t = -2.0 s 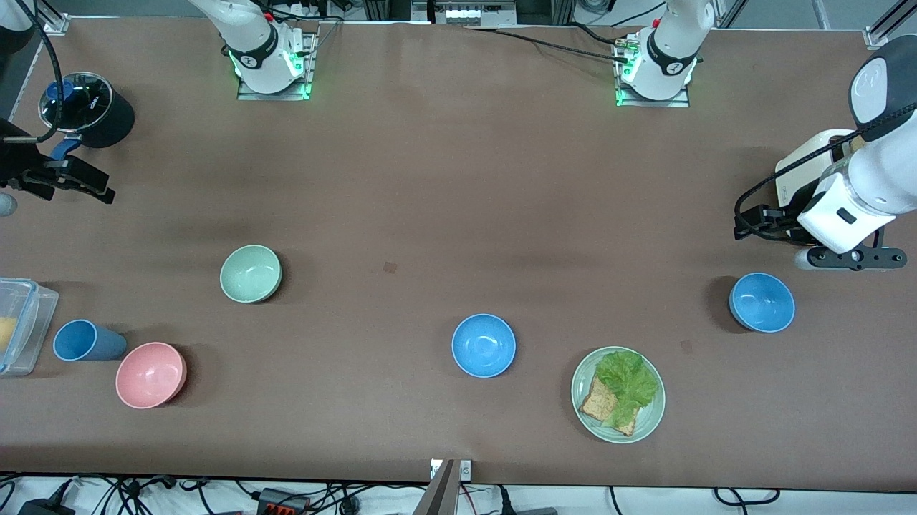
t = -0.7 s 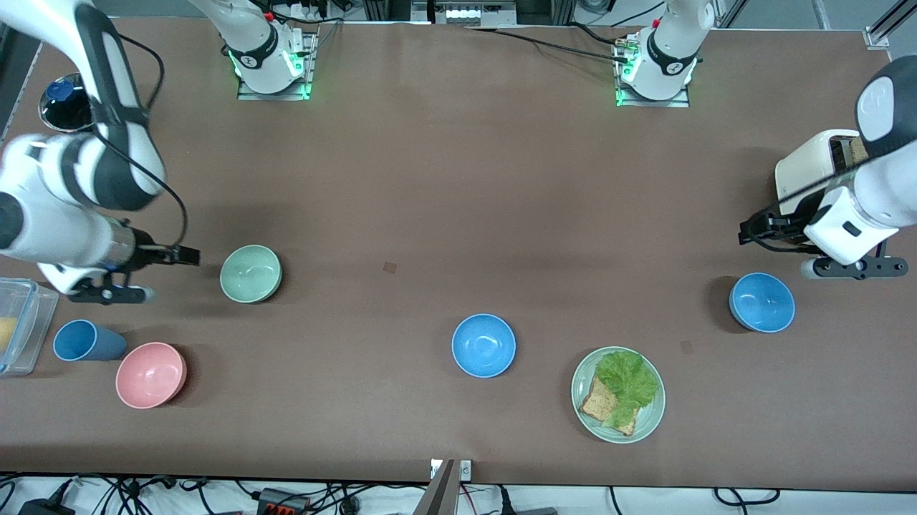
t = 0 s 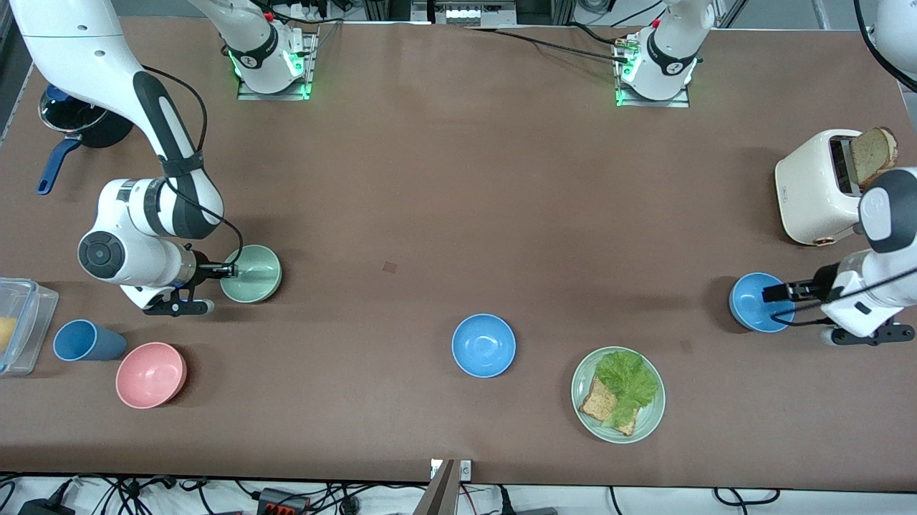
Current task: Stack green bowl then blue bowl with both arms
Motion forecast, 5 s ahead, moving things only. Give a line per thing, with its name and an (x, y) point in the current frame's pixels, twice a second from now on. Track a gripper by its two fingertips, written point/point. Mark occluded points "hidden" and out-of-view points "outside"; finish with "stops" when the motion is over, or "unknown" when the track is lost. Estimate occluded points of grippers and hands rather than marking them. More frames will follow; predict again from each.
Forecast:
green bowl: (251, 273) (266, 270) (341, 254) (419, 234) (452, 229) stops
blue bowl: (761, 302) (761, 302) (761, 302) (761, 302) (758, 298) (735, 271) (668, 228) (546, 208) (490, 207) (466, 216) (458, 221)
robot's left gripper: (766, 298)/(810, 294) (778, 308)/(820, 308) (772, 310)/(813, 311) (769, 307)/(803, 311) (777, 309)/(781, 310) (769, 279)/(772, 280) (691, 230)/(693, 231) (558, 205)/(560, 206) (514, 210)/(516, 210) (494, 223)/(496, 223) (482, 224)/(484, 224)
robot's right gripper: (211, 274)/(233, 274) (228, 271)/(230, 271) (310, 261)/(312, 261) (398, 229)/(401, 229) (427, 228)/(429, 227) (426, 232)/(445, 234) (330, 255)/(377, 261) (187, 280)/(235, 291) (72, 262)/(125, 268) (25, 225)/(83, 229) (46, 194)/(102, 196)

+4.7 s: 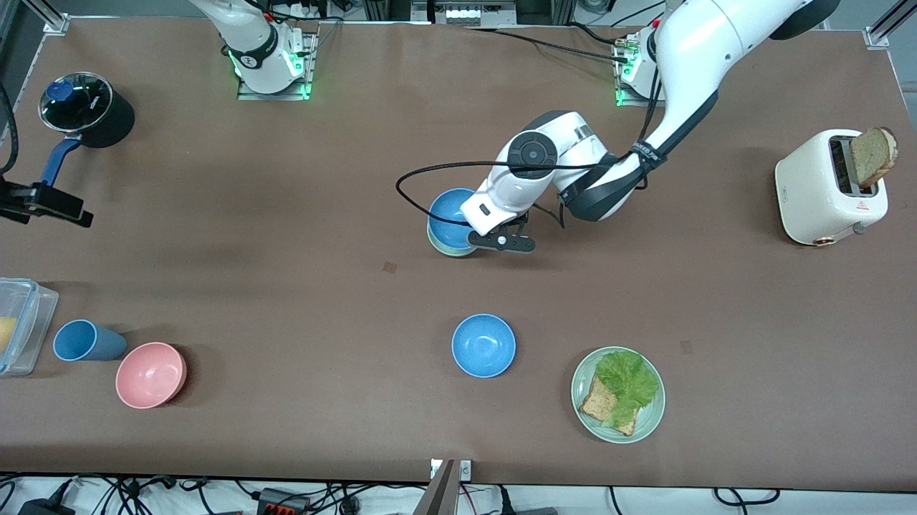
robot's left gripper: (488, 223)/(490, 224) (481, 225)/(483, 225) (484, 236)/(498, 237) (526, 253)/(542, 253) (619, 272)/(639, 279) (692, 289)/(727, 313) (701, 283)/(749, 313) (701, 281)/(750, 307) (743, 250)/(798, 264) (733, 227)/(787, 241) (725, 221)/(778, 230)
robot's right gripper: (32, 219)/(88, 222) (49, 185)/(106, 187) (53, 186)/(109, 187) (50, 189)/(106, 191) (52, 192)/(107, 194) (56, 186)/(111, 188) stops

